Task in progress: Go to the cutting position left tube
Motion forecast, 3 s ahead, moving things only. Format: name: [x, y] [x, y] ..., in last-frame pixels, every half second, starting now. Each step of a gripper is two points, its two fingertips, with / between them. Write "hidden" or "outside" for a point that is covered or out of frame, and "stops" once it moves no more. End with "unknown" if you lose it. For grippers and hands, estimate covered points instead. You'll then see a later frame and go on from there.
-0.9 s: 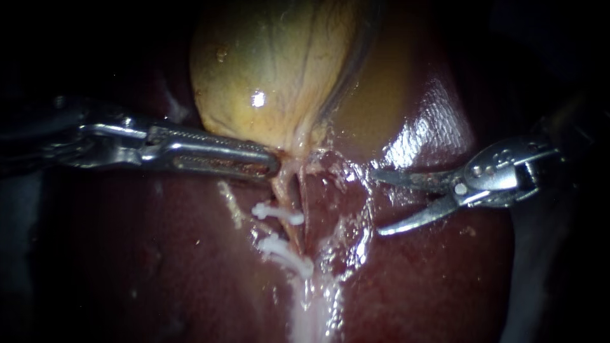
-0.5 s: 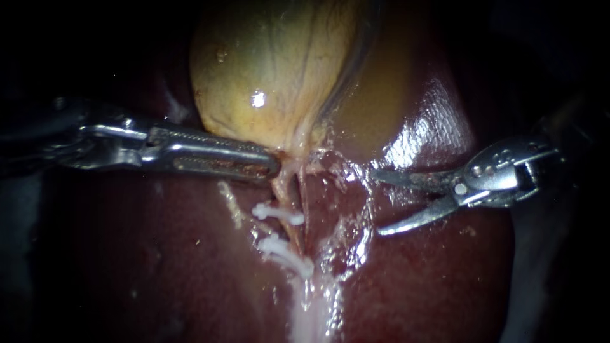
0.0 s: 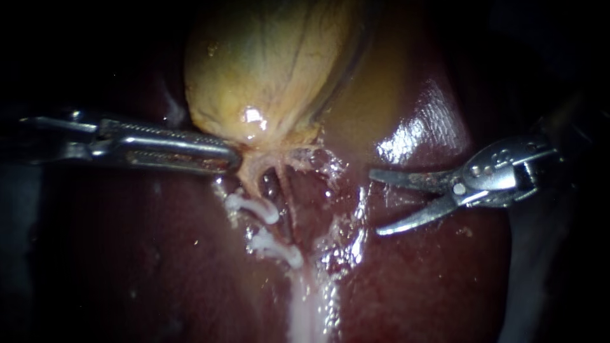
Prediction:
right gripper: [370, 173]/[376, 232] [361, 177]/[367, 236] [322, 194]/[327, 251] [283, 211]/[287, 266] [260, 216]/[256, 268] [247, 217]/[235, 264] [229, 217]/[217, 263]

